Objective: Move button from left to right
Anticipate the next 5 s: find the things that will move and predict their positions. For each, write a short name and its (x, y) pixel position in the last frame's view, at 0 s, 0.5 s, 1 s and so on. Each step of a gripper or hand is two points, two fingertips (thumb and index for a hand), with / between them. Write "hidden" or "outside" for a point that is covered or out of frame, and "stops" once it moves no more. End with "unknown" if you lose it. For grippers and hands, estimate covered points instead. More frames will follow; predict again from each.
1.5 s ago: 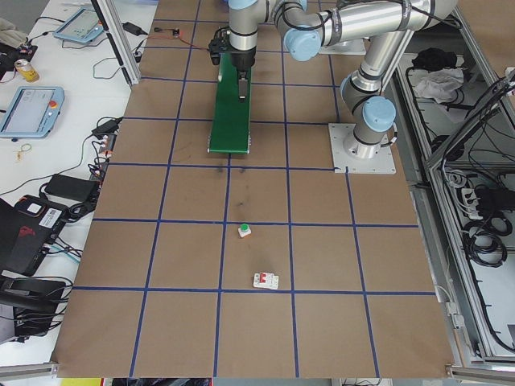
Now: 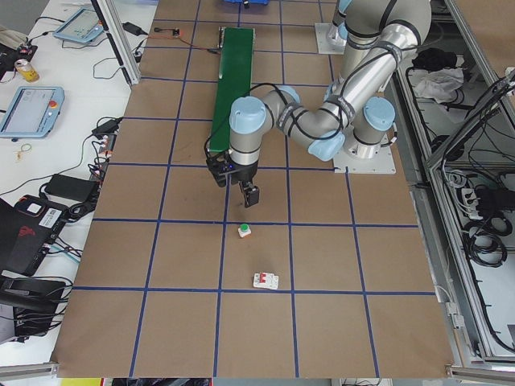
green push button with white base: (245, 231) (245, 231) (245, 231) (245, 231) (245, 231) (242, 218) (233, 179) (226, 152) (224, 142) (222, 133) (223, 131)
robot gripper: (248, 206)/(256, 201) (246, 221)/(253, 215) (244, 237)/(250, 229) (245, 242)/(251, 235) (250, 239)/(255, 235) (249, 224)/(254, 221) (237, 184)/(243, 182) (229, 157)/(235, 154) (227, 148)/(231, 144) (225, 139)/(228, 135) (225, 138)/(229, 134)
human hand: outside outside outside outside outside outside outside (54, 9)/(61, 12) (30, 9)/(36, 9) (6, 10)/(11, 6) outside

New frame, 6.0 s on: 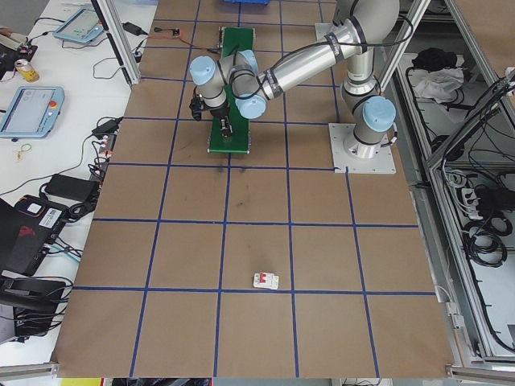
green push button with white base: (226, 129) (228, 120) (229, 110) (230, 102) (230, 93) (231, 85) (232, 77) (233, 70) hidden hidden hidden
robot gripper: (226, 137)/(230, 133) (228, 112)/(230, 105) (230, 97)/(231, 90) (231, 92)/(231, 86) (230, 89)/(230, 83) (230, 86)/(230, 80) (232, 84)/(232, 78) (233, 83)/(234, 77) (234, 87)/(235, 80) (235, 90)/(235, 83) (237, 91)/(237, 85)

